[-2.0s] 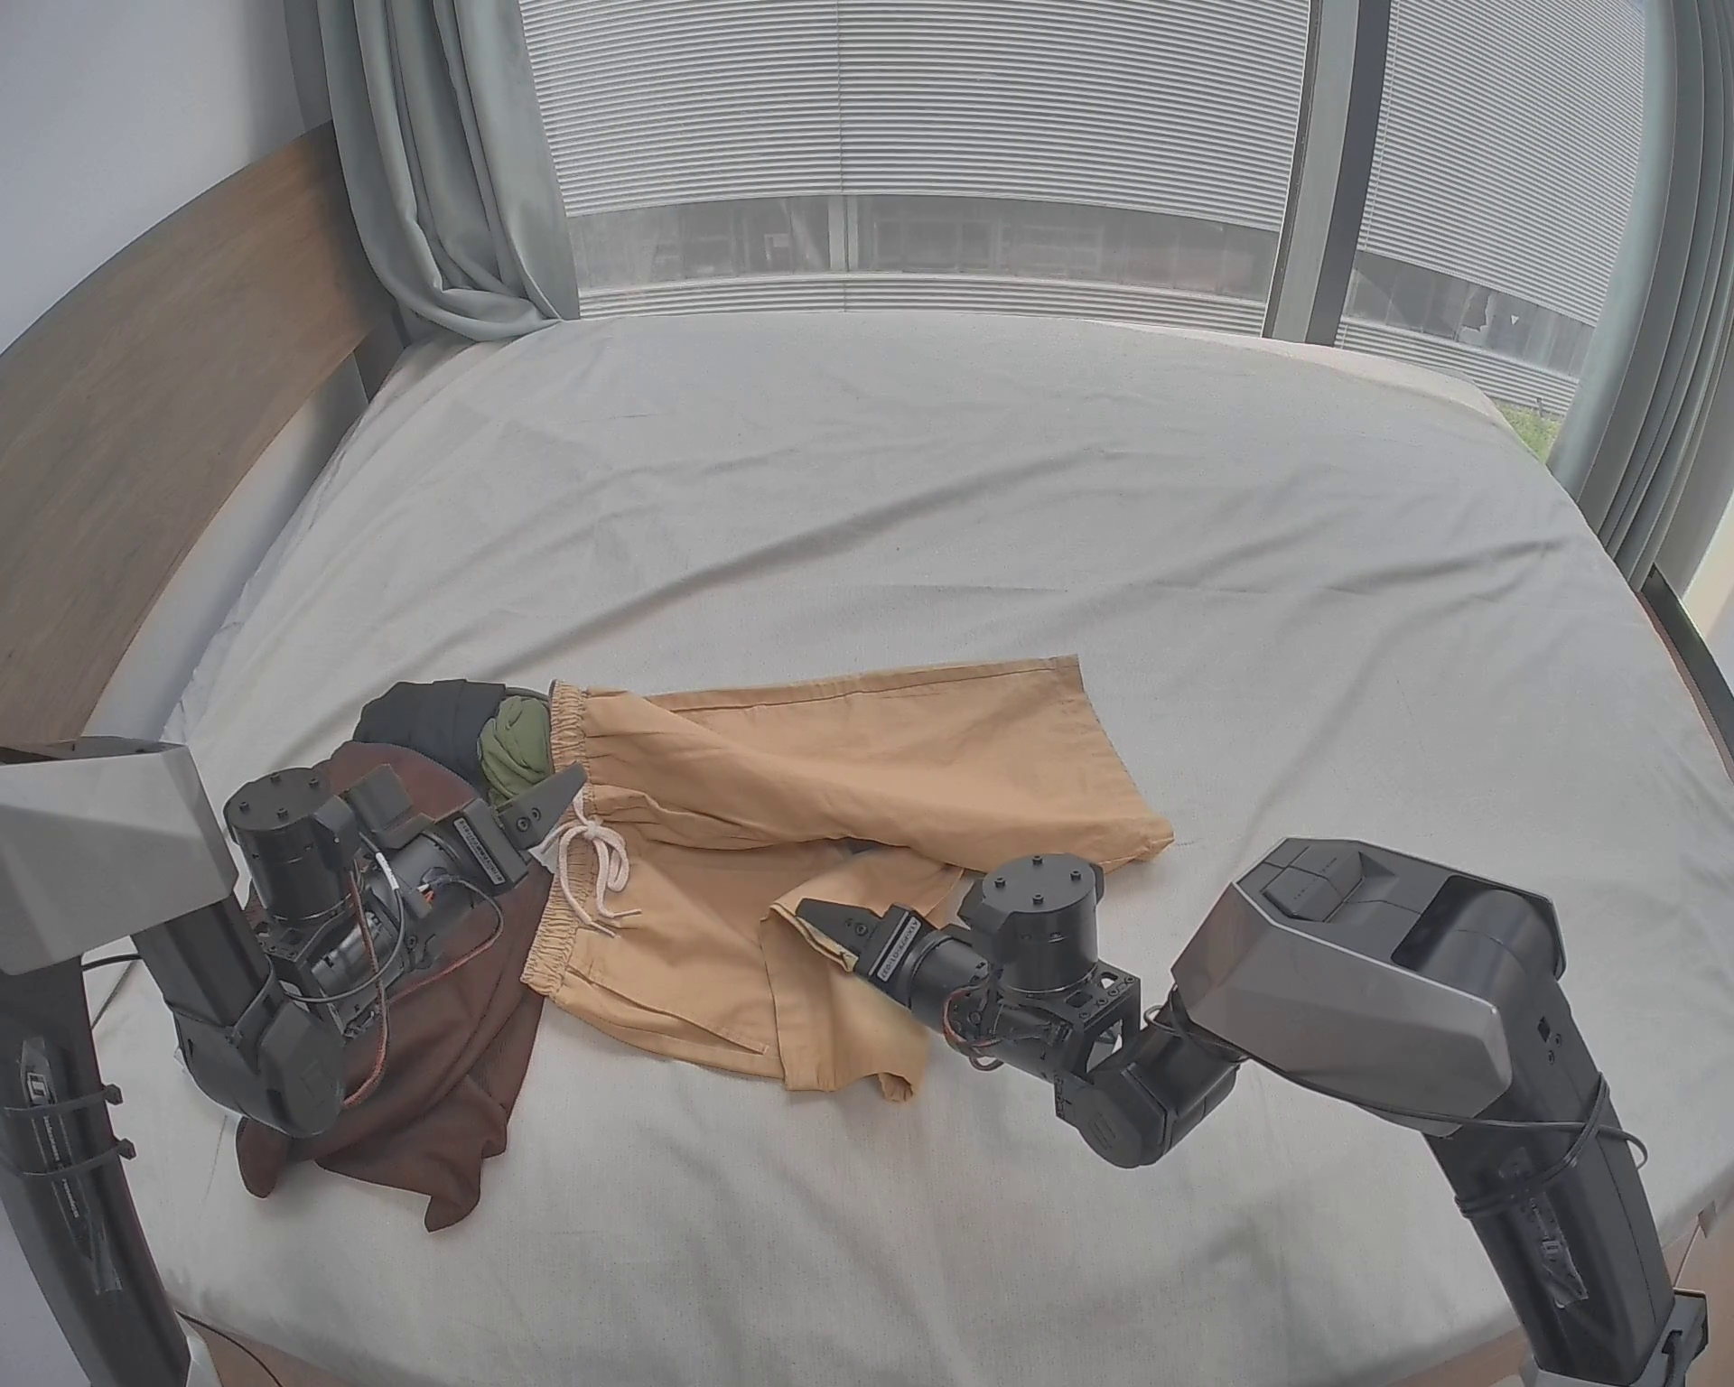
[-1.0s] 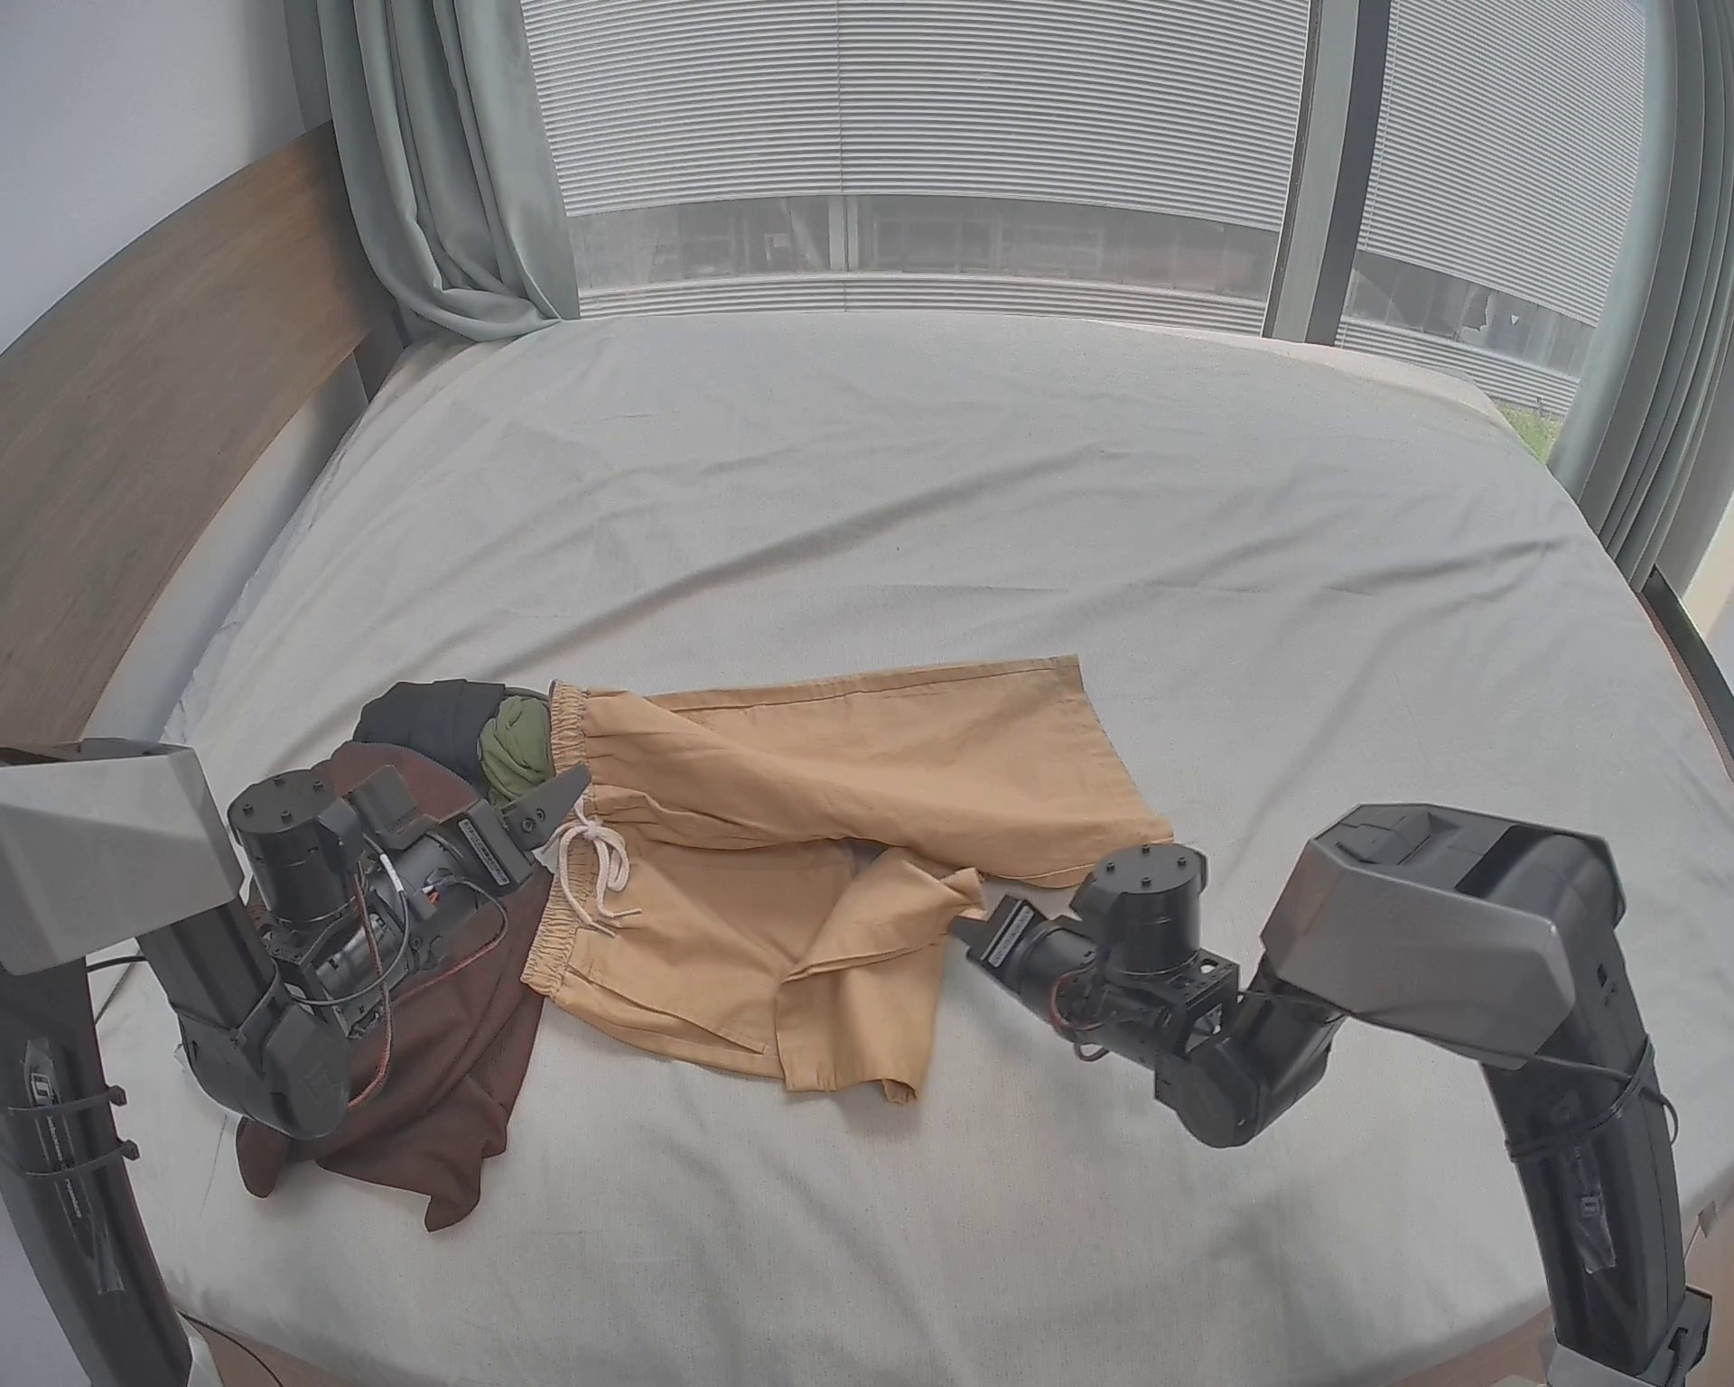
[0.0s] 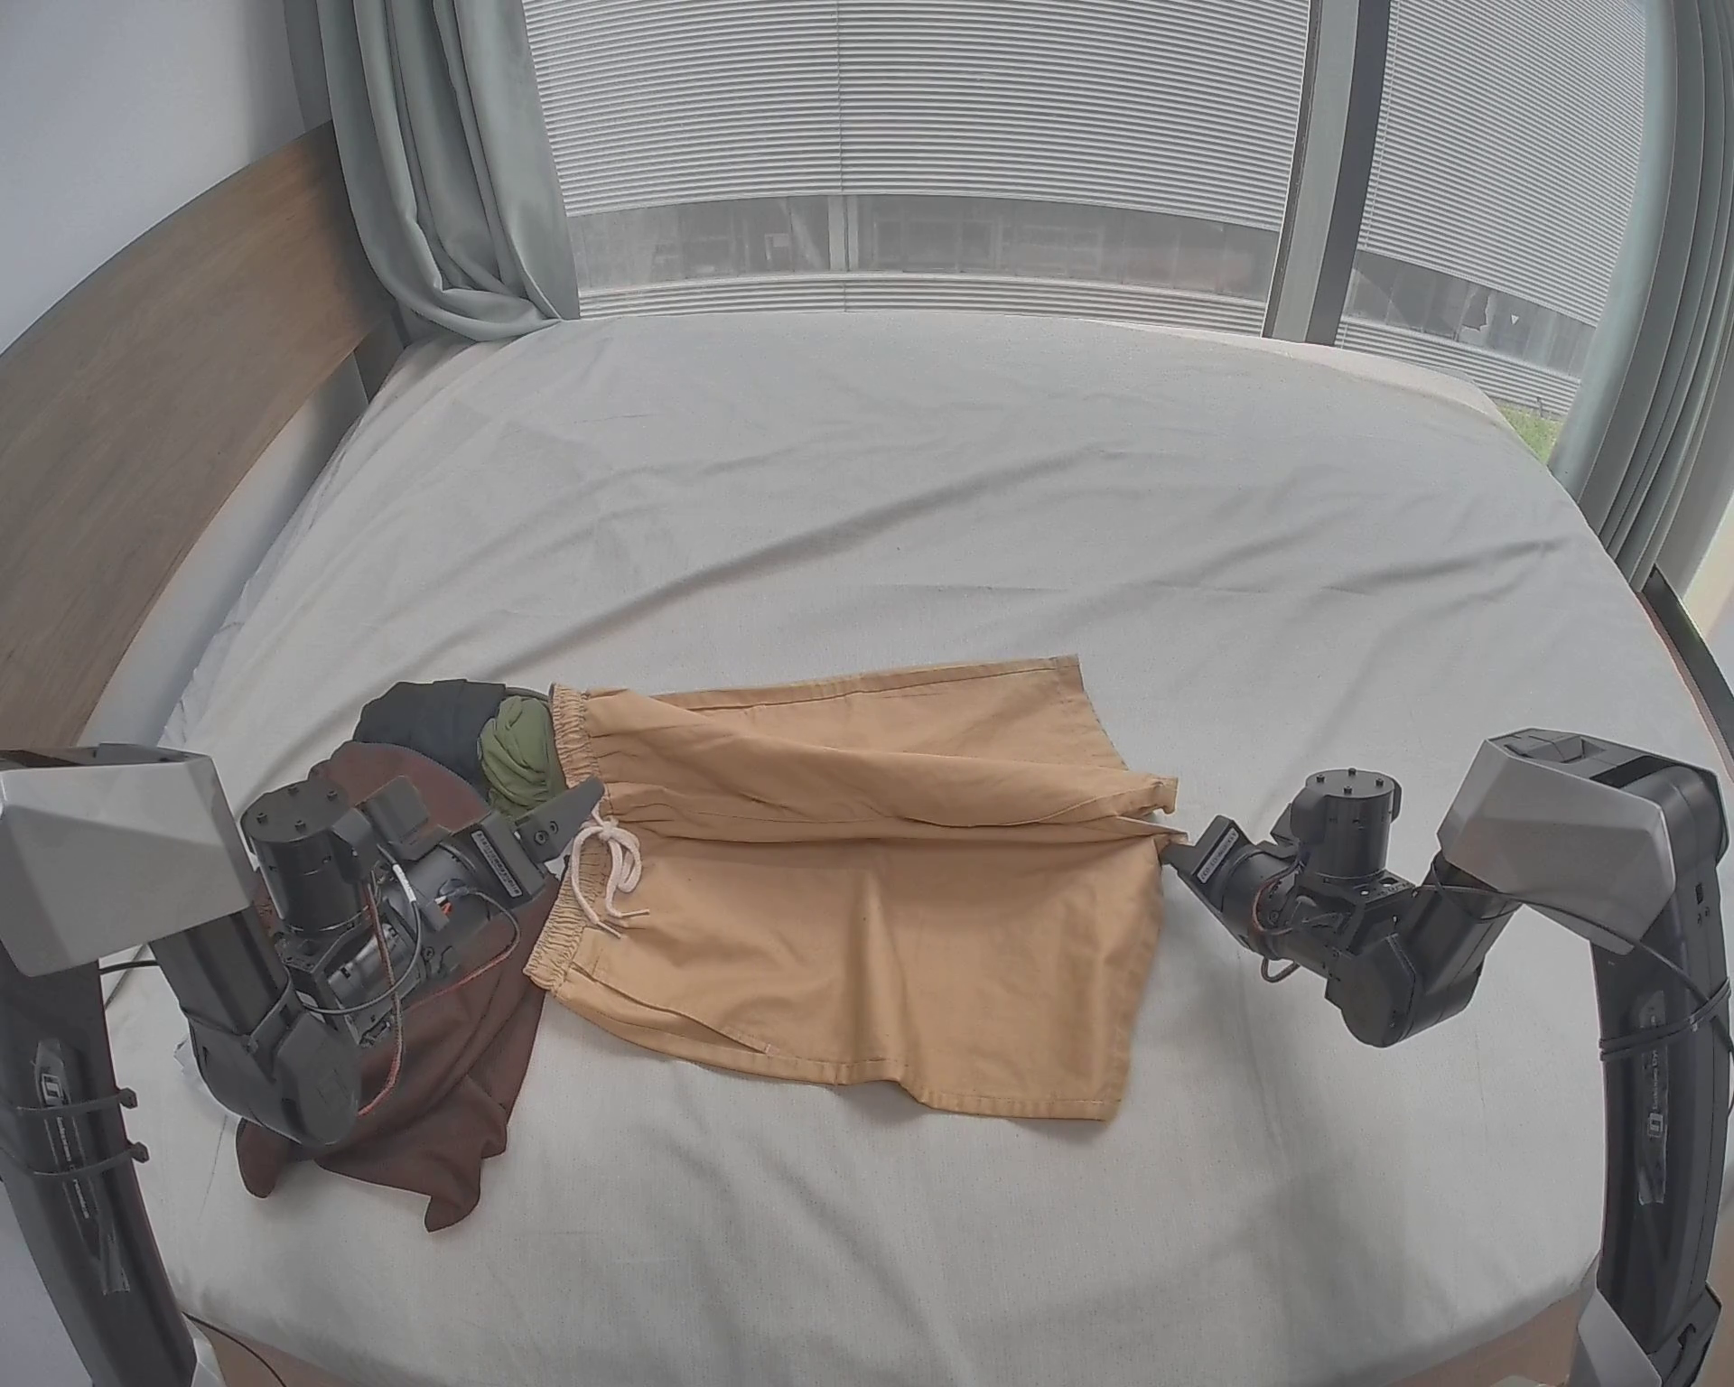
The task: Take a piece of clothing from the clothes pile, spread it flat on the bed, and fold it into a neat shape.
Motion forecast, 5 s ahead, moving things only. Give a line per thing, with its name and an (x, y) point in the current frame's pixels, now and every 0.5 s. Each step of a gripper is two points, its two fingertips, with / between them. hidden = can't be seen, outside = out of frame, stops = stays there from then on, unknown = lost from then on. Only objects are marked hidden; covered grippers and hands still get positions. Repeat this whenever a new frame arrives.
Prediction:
robot's left gripper: (512, 820)/(595, 784) (516, 825)/(600, 789) (514, 827)/(598, 792) (514, 828)/(598, 794) (512, 830)/(596, 795) (513, 832)/(597, 797) (501, 869)/(581, 834) (491, 936)/(571, 896) (510, 964)/(590, 926) (527, 964)/(606, 928) (560, 952)/(566, 949)
robot's right gripper: (1172, 847)/(1175, 851) (1161, 833)/(1176, 845) (1158, 859)/(1229, 909) (1094, 974)/(1169, 1014) (1038, 1041)/(1117, 1077) (1061, 1029)/(1140, 1066) (1111, 992)/(1184, 1035) (1112, 988)/(1185, 1032) (1113, 988)/(1186, 1032) (1113, 989)/(1186, 1033) (1111, 1020)/(1189, 1054)

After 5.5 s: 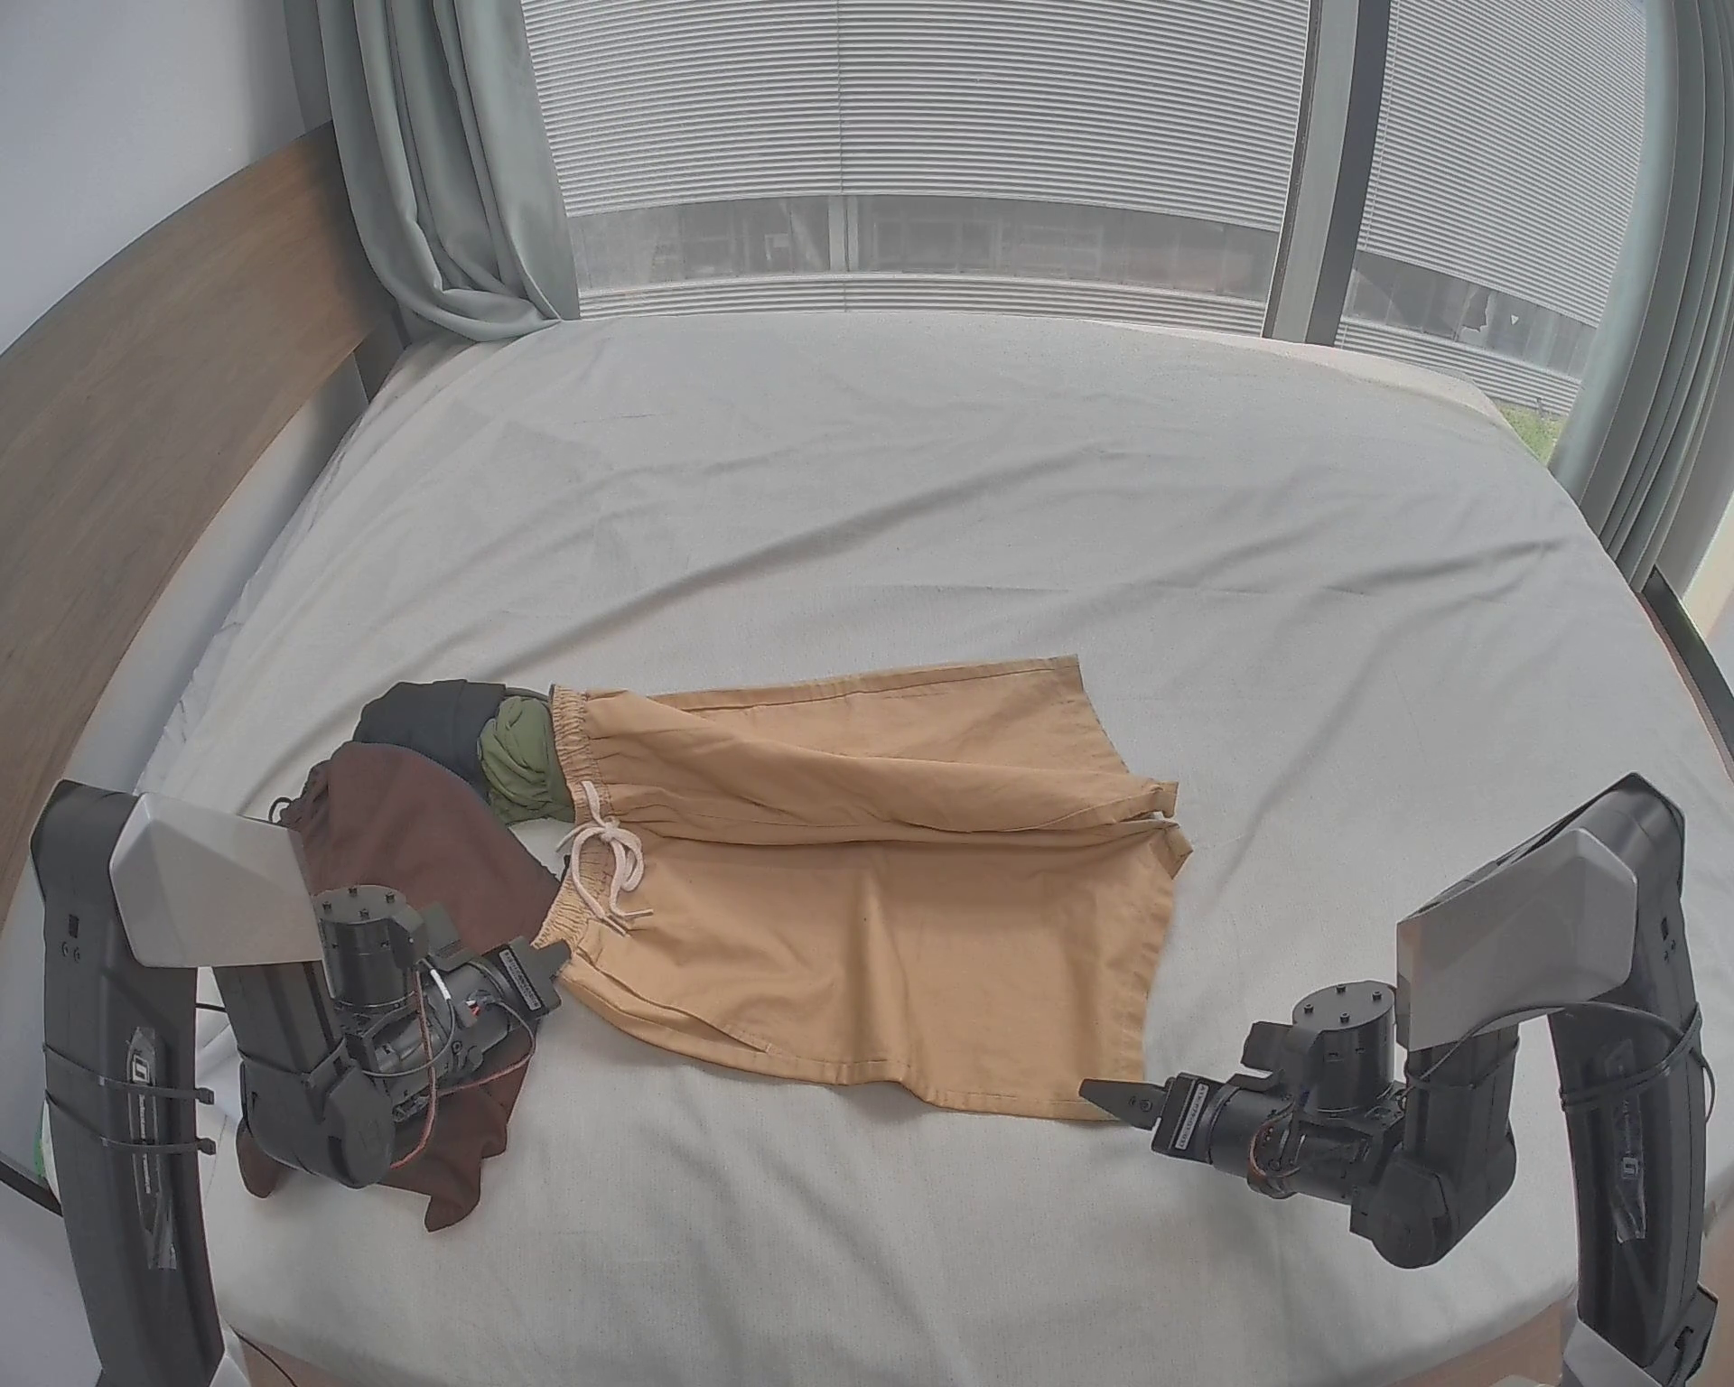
tan drawstring shorts: (862, 883) (862, 883) (866, 888) (870, 899) (870, 939) (870, 957) (870, 959) (870, 959) (870, 961) (872, 961) (870, 930)
robot's left gripper: (559, 948)/(565, 945) (558, 945)/(565, 942) (556, 938)/(562, 935) (544, 973)/(550, 971) (521, 1078)/(529, 1076) (518, 1118)/(525, 1117) (518, 1121)/(525, 1120) (517, 1122)/(524, 1121) (514, 1126)/(521, 1125) (518, 1149)/(524, 1149) (510, 1107)/(516, 1106)
robot's right gripper: (1090, 1081)/(1174, 1103) (1074, 1070)/(1147, 1090) (1110, 1080)/(1114, 1081) (1146, 1094)/(1151, 1095) (1175, 1152)/(1180, 1152) (1179, 1181)/(1184, 1181) (1133, 1184)/(1225, 1188) (1120, 1202)/(1196, 1203) (1170, 1203)/(1175, 1203) (1193, 1209)/(1199, 1209) (1203, 1122)/(1208, 1123)

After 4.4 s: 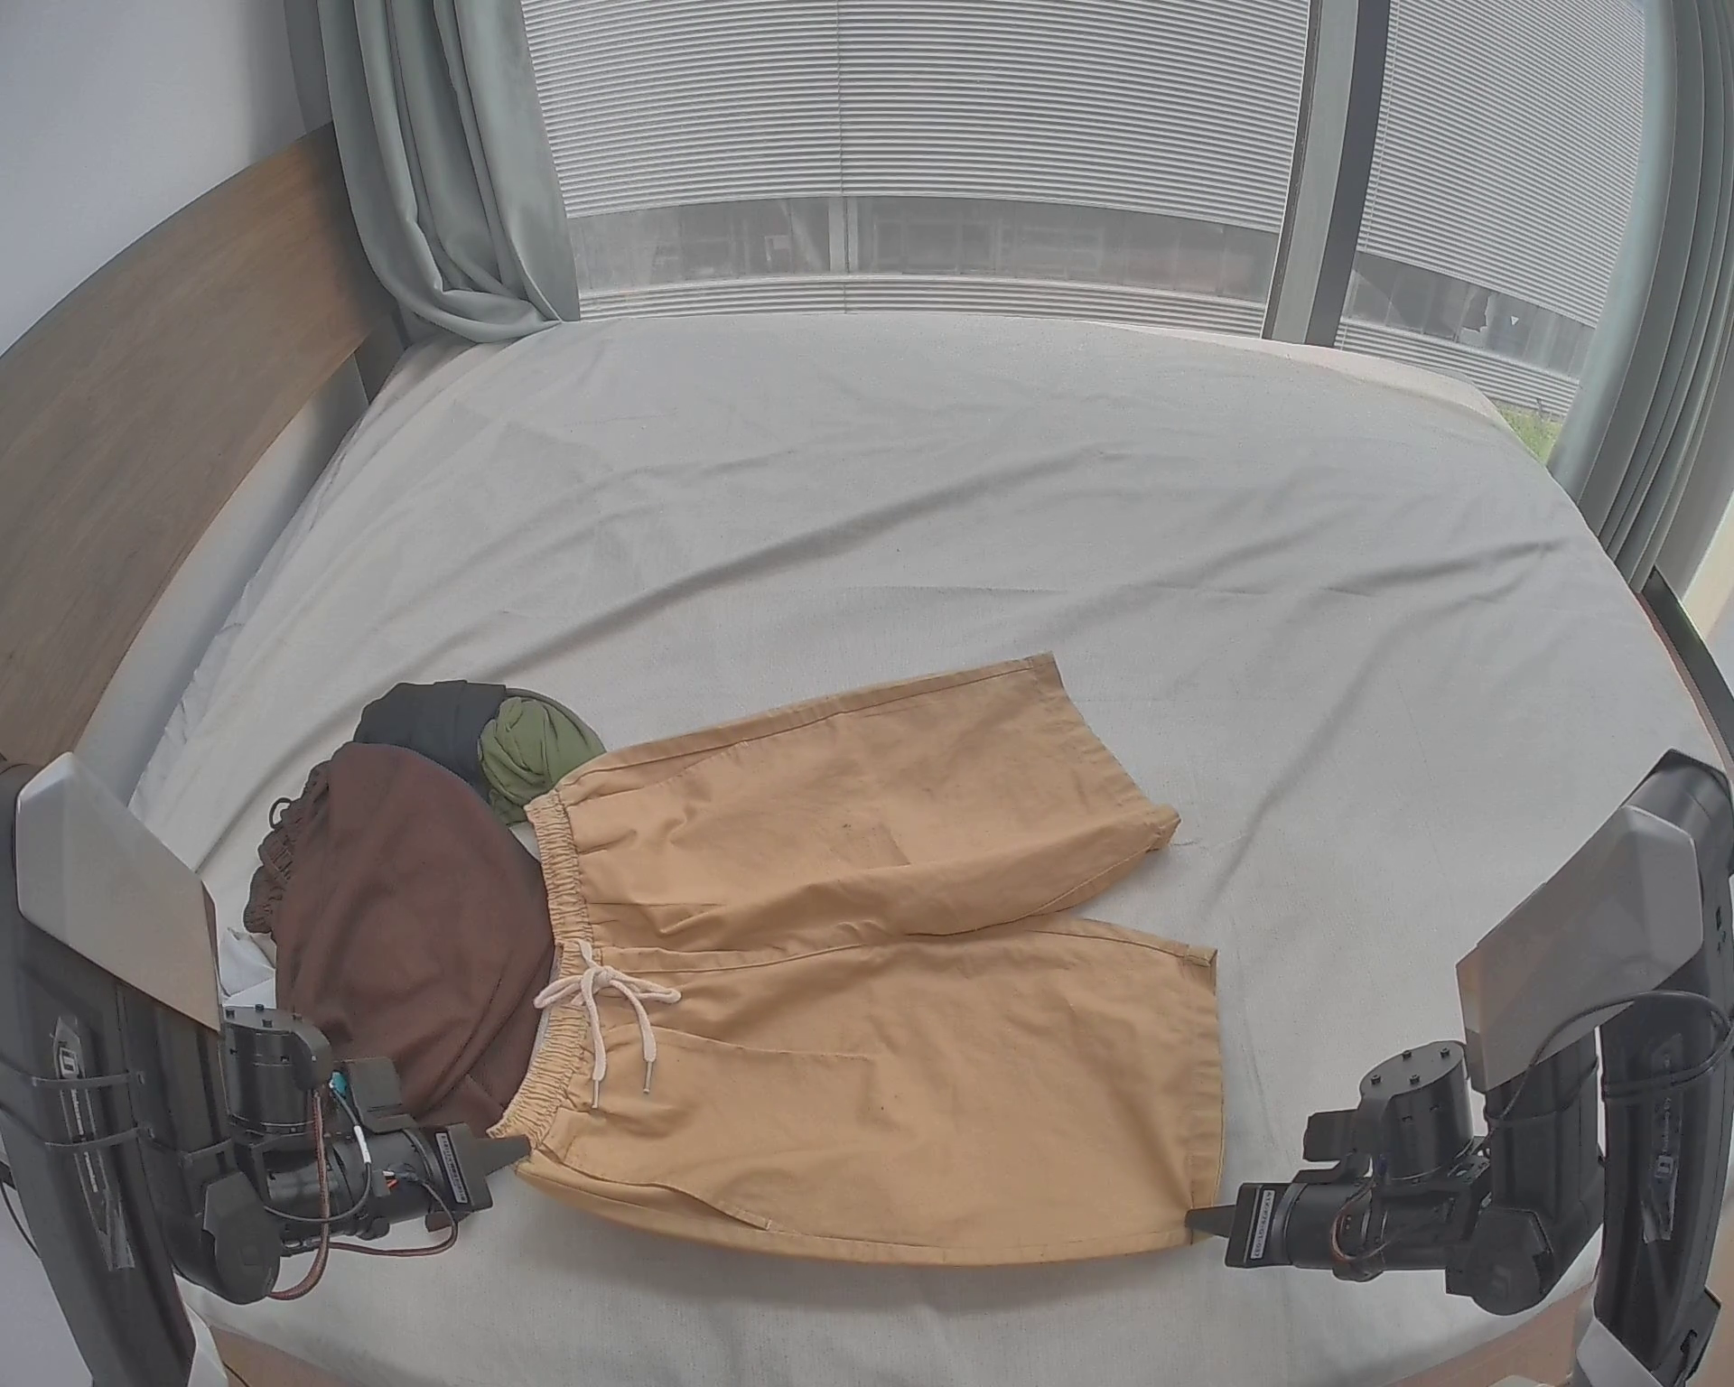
tan drawstring shorts: (872, 967) (871, 936) (870, 896) (870, 875) (870, 870) (864, 853) (867, 829) (860, 815) (855, 813) stops
robot's left gripper: (516, 1143)/(523, 1142) (513, 1129)/(519, 1128) (501, 979)/(506, 977) (502, 953)/(508, 950) (504, 927)/(509, 924) (510, 893)/(516, 890) (510, 864)/(516, 860) (499, 838)/(504, 832) (495, 831)/(499, 826) (504, 826)/(508, 820) (519, 831)/(524, 826)
robot's right gripper: (1192, 1212)/(1198, 1212) (1198, 1160)/(1204, 1160) (1227, 994)/(1231, 996) (1234, 930)/(1238, 932) (1230, 878)/(1234, 880) (1208, 789)/(1213, 792) (1205, 674)/(1209, 677) (1170, 630)/(1174, 633) (1142, 607)/(1146, 611) (1109, 622)/(1113, 625) (1087, 626)/(1091, 629)

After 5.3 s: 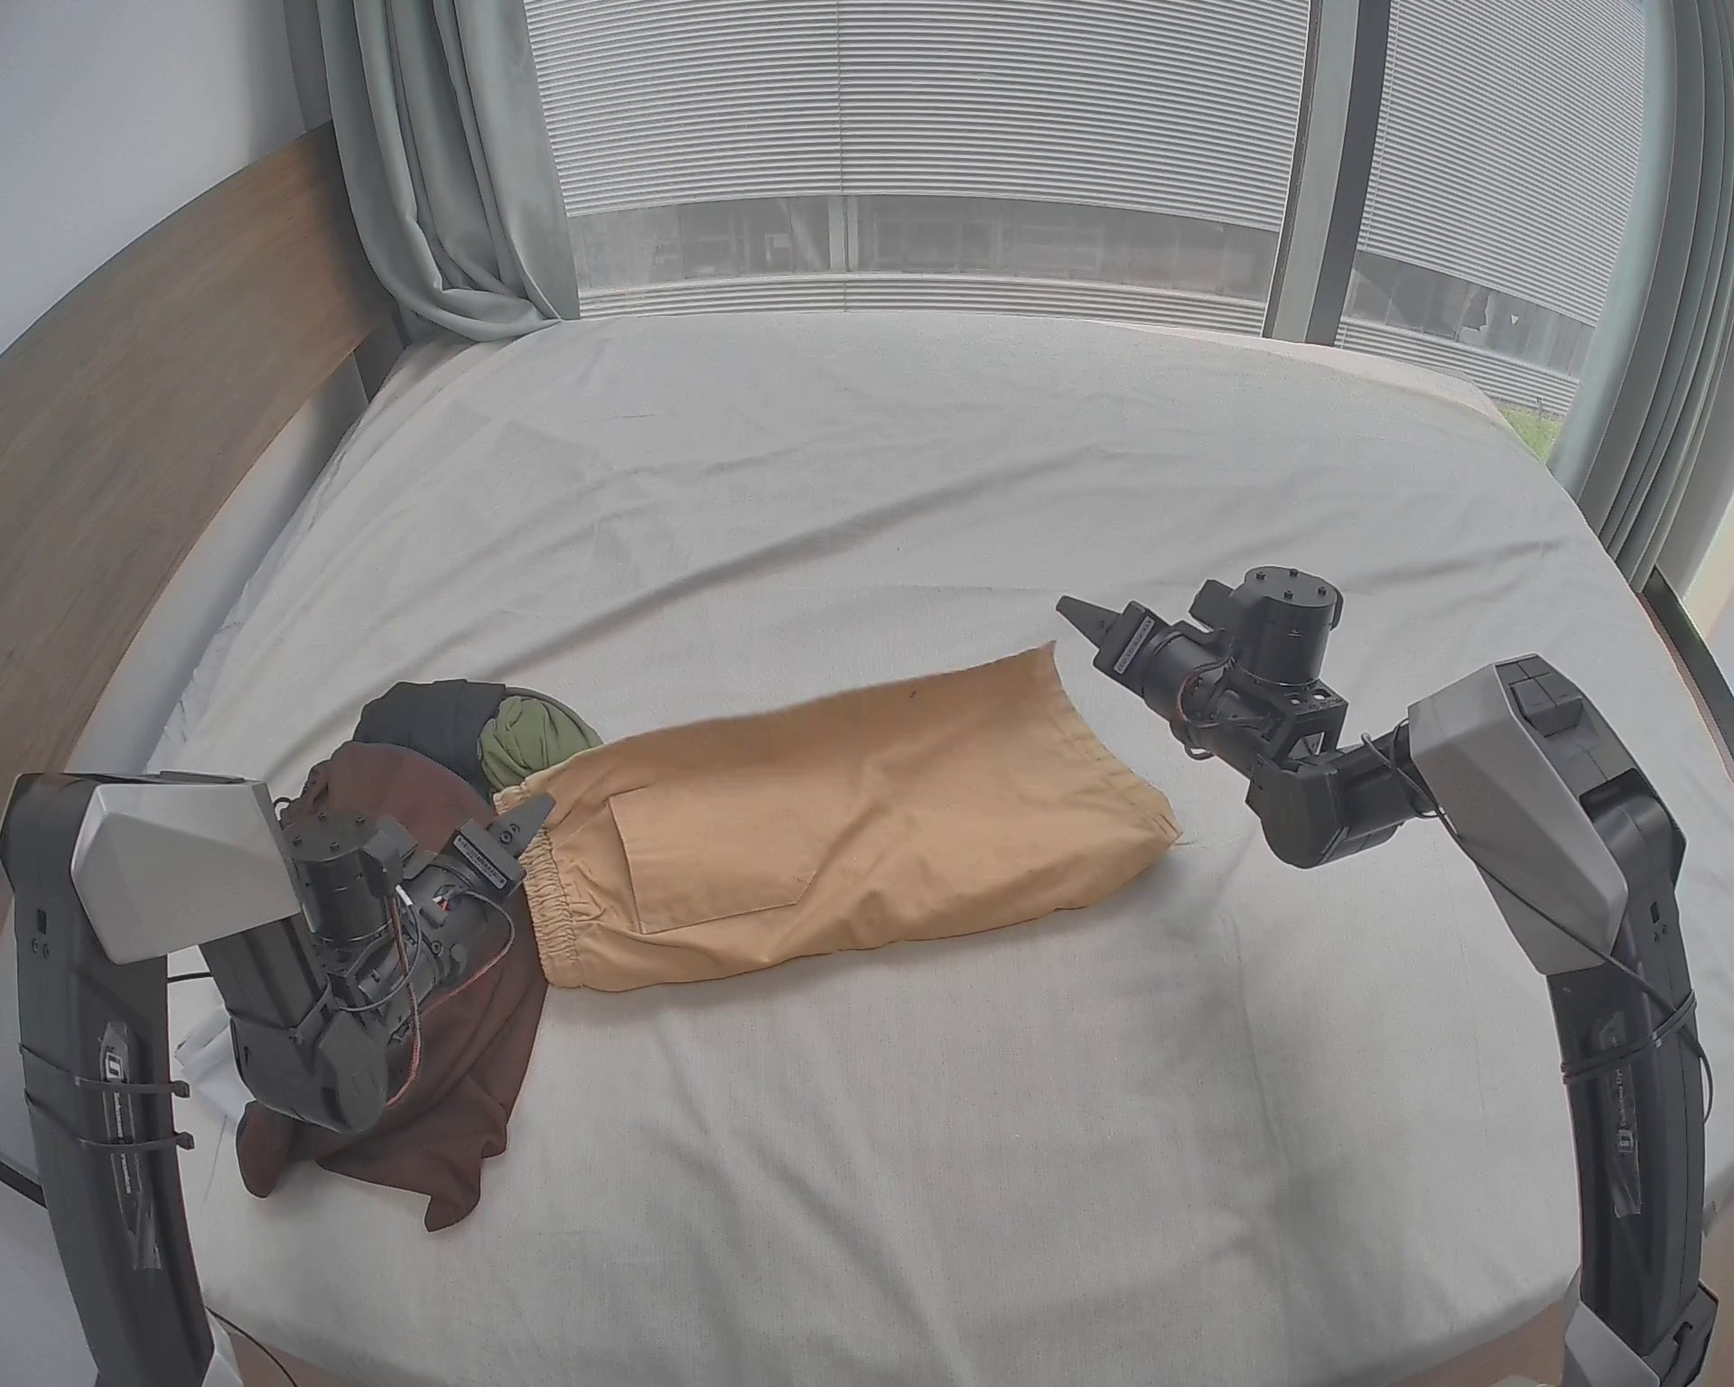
tan drawstring shorts: (843, 824) (843, 824) (843, 824) (843, 824) (843, 824) (843, 824) (843, 824) (843, 824) (847, 830) (898, 880) (962, 945)
robot's left gripper: (501, 854)/(544, 800) (473, 829)/(526, 754) (471, 772)/(527, 707) (430, 757)/(524, 743) (430, 758)/(525, 747) (430, 759)/(524, 747) (427, 765)/(521, 752) (426, 764)/(518, 748) (427, 765)/(517, 746) (430, 769)/(518, 748) (442, 792)/(530, 771)
robot's right gripper: (1068, 602)/(1108, 629) (1055, 624)/(1129, 674) (1060, 717)/(1139, 763) (1083, 786)/(1157, 823) (1062, 841)/(1136, 875) (1035, 871)/(1111, 903) (984, 852)/(1053, 892) (976, 849)/(1041, 892) (1017, 881)/(1021, 884) (1070, 928)/(1075, 930) (1151, 1028)/(1157, 1029)

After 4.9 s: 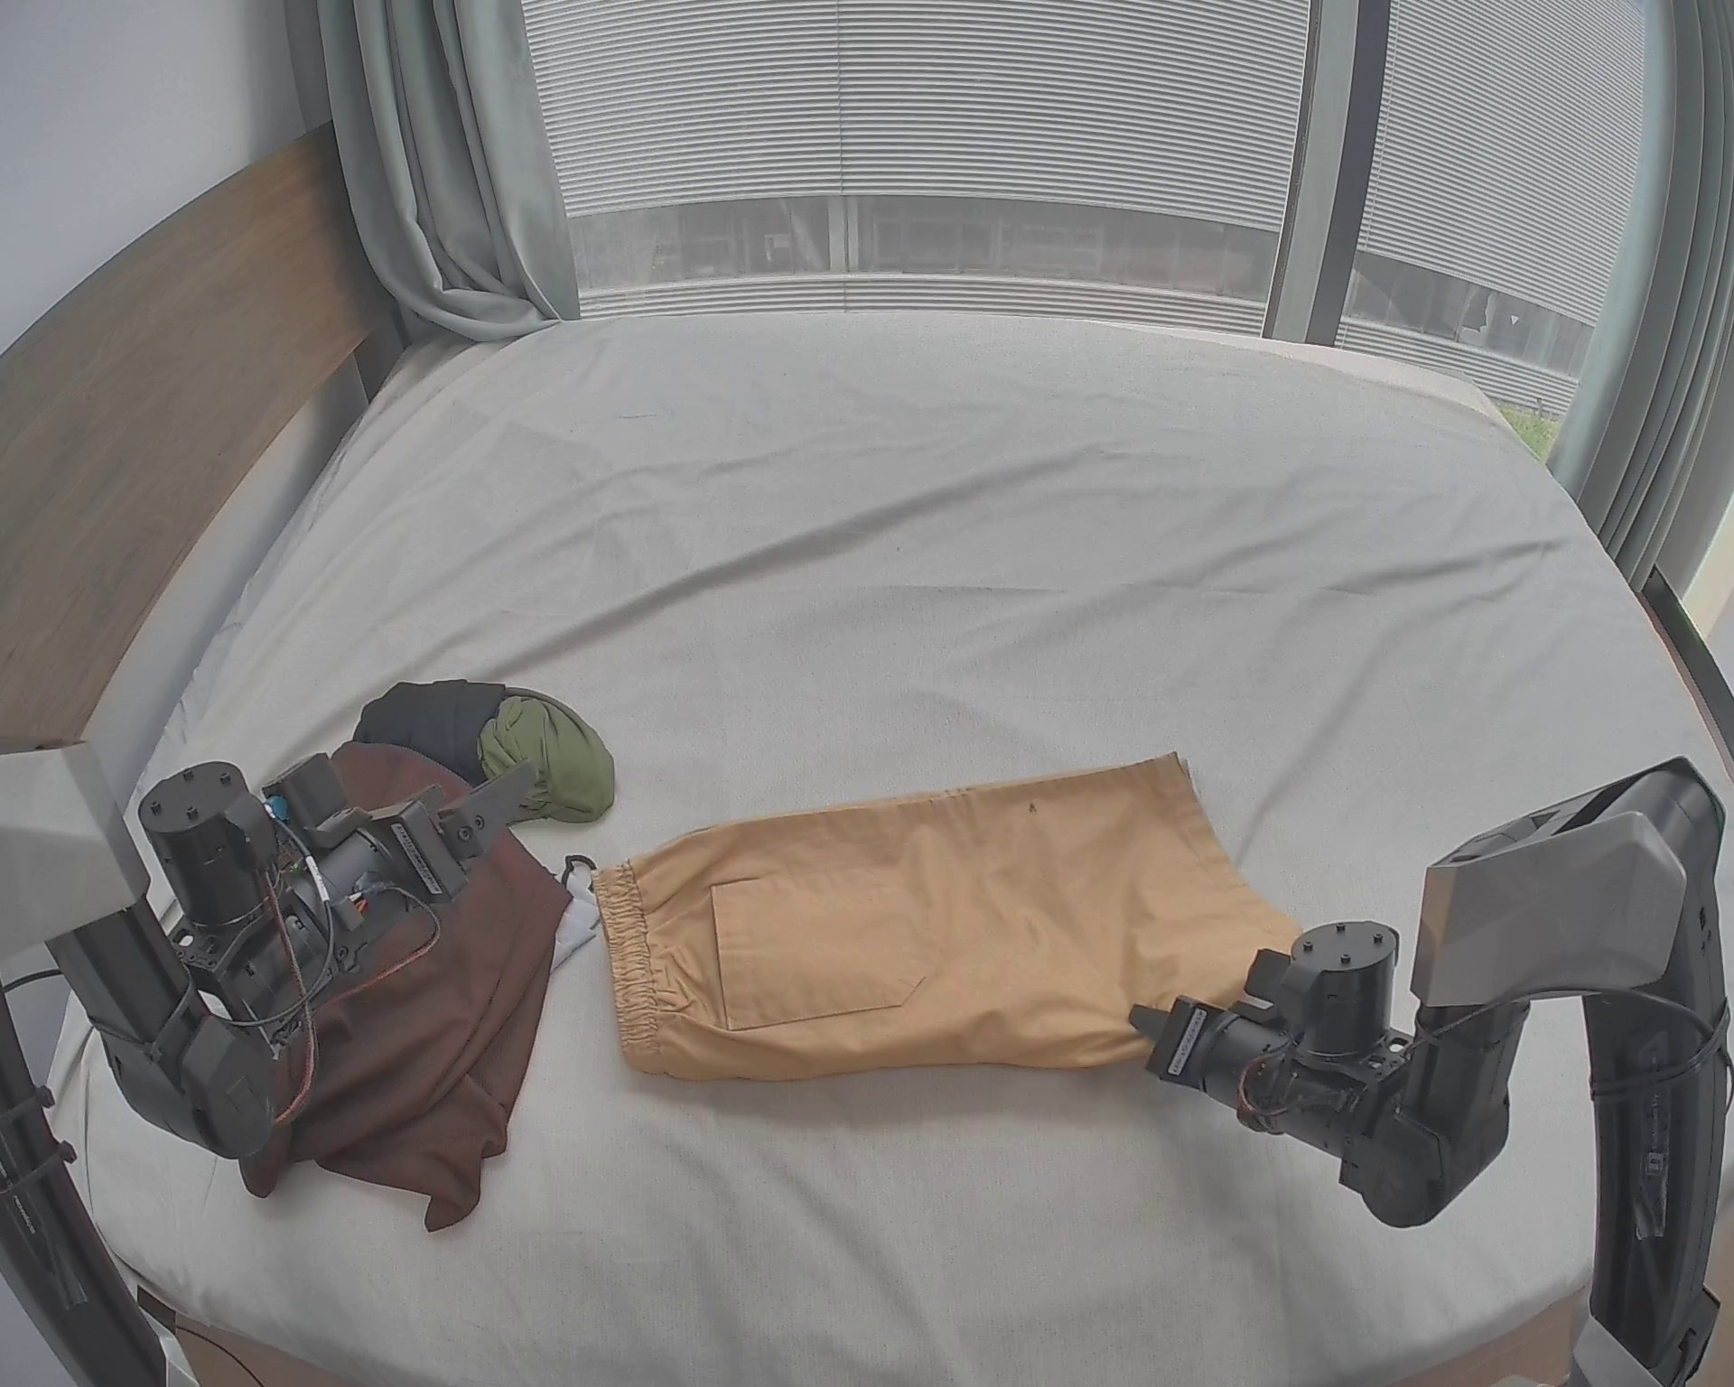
tan drawstring shorts: (948, 929) (980, 971) (989, 986) (989, 986) (989, 986) (989, 986) (989, 986) (989, 986) (989, 986) (987, 985) (969, 980)
robot's left gripper: (439, 788)/(527, 767) (468, 800)/(556, 783) (505, 837)/(587, 835) (525, 906)/(605, 906) (560, 978)/(636, 967) (584, 1010)/(660, 997) (619, 1024)/(698, 1001) (660, 1018)/(740, 989) (690, 1016)/(769, 987) (716, 1005)/(746, 993) (702, 979)/(710, 973)
robot's right gripper: (1136, 1004)/(1142, 1005) (1181, 1070)/(1196, 1073) (1144, 1162)/(1241, 1162) (1075, 1138)/(1163, 1117) (1110, 1015)/(1186, 1010) (1134, 974)/(1208, 976) (1138, 962)/(1211, 966) (1134, 961)/(1208, 965) (1132, 960)/(1205, 964) (1130, 959)/(1204, 963) (1164, 941)/(1236, 960)

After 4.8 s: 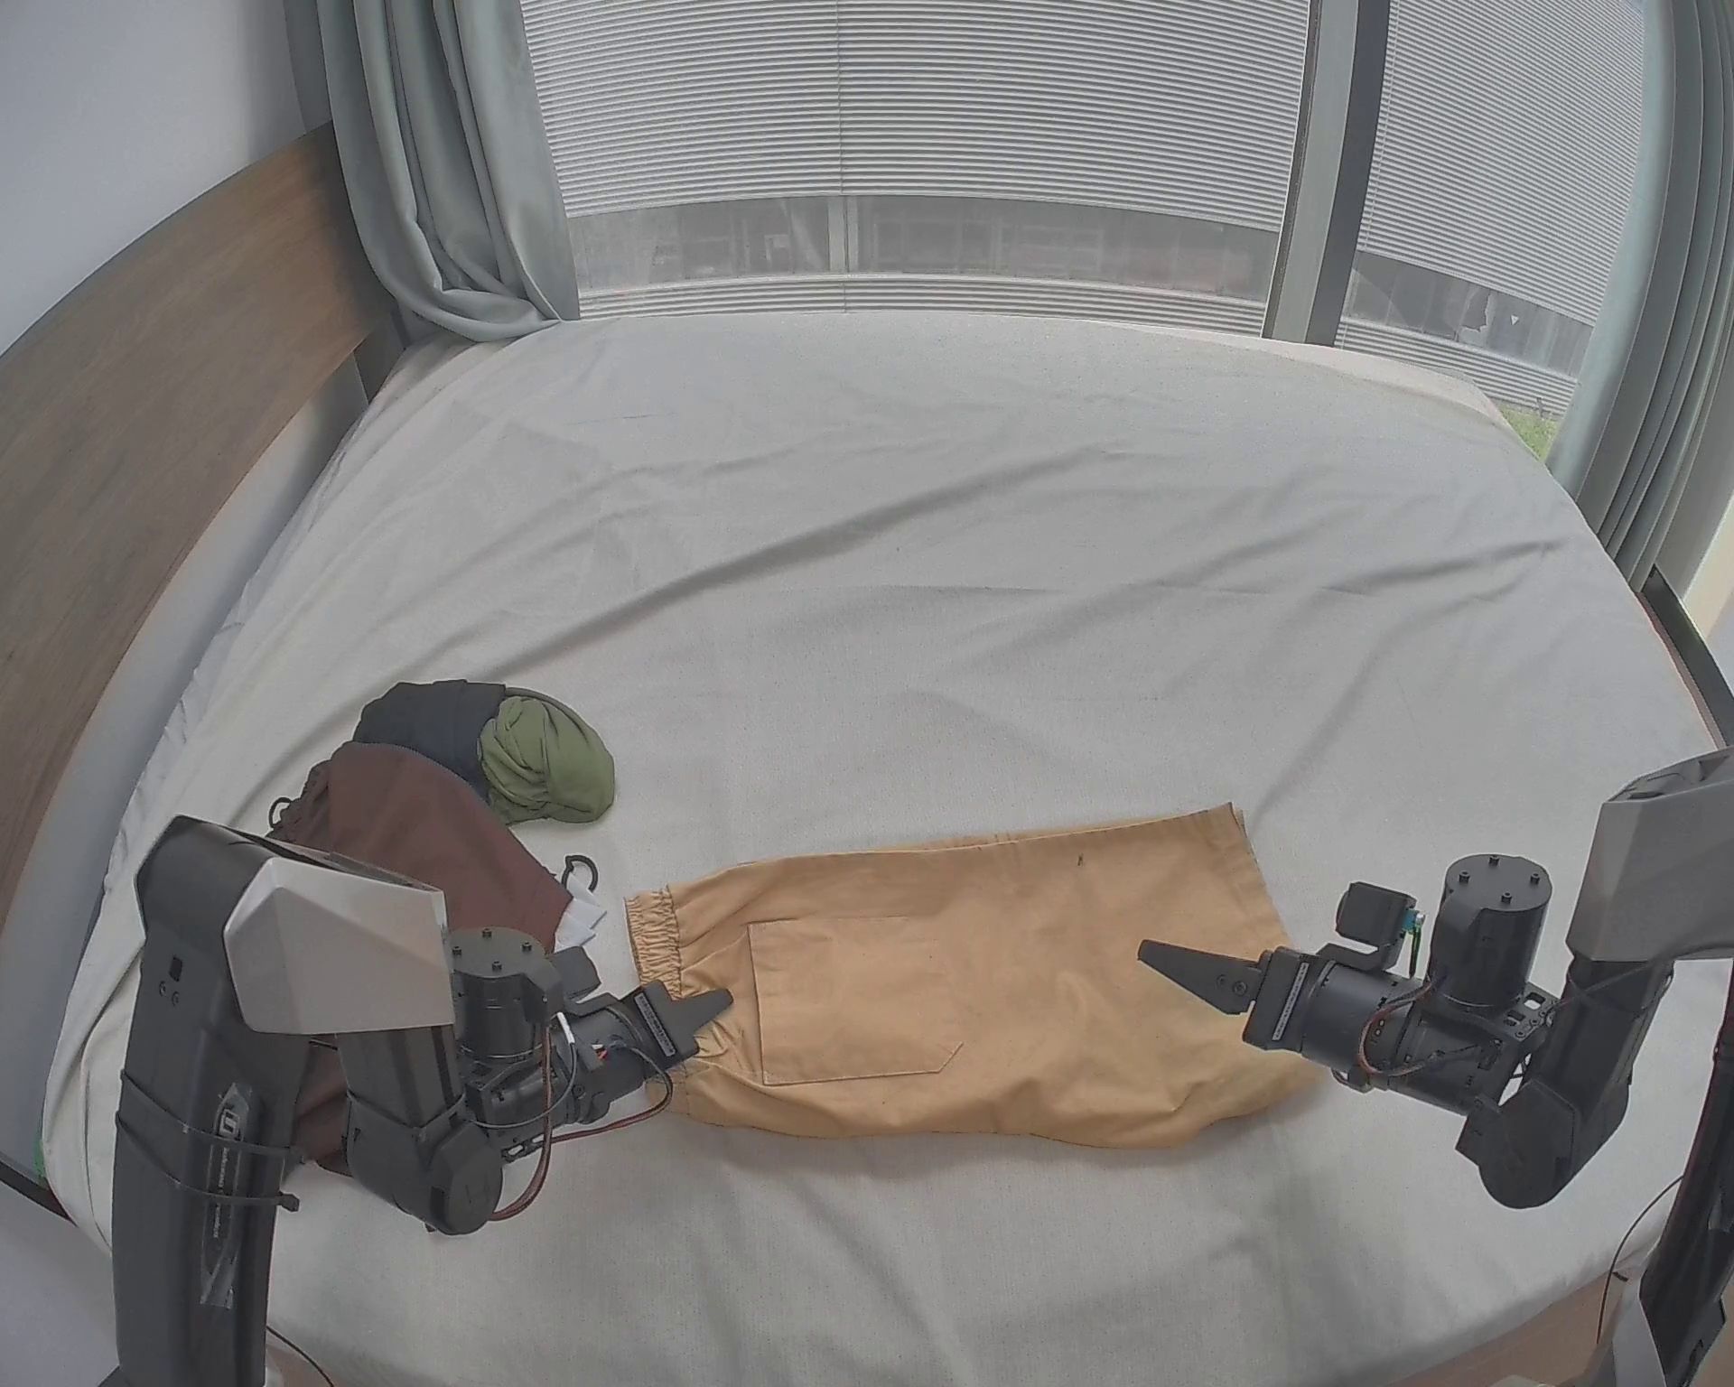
tan drawstring shorts: (984, 983) (948, 975) (872, 983) (843, 986) (864, 989) (902, 979) (931, 973) (968, 977) (1001, 980) (1017, 987) (1019, 991)
robot's left gripper: (715, 998)/(724, 993) (686, 960)/(694, 953) (610, 958)/(616, 950) (569, 956)/(576, 949) (623, 936)/(630, 930) (721, 892)/(727, 885) (780, 878)/(788, 873) (852, 890)/(860, 885) (933, 905)/(942, 900) (1005, 935)/(1015, 931) (1017, 927)/(1045, 915)
robot's right gripper: (1147, 943)/(1220, 955) (1161, 971)/(1233, 991) (1140, 1012)/(1214, 1029) (1124, 1028)/(1200, 1041) (1101, 1025)/(1179, 1032) (1099, 999)/(1177, 1003) (1107, 974)/(1183, 979) (1114, 945)/(1188, 952) (1130, 895)/(1200, 910) (1148, 864)/(1215, 883) (1151, 858)/(1218, 877)

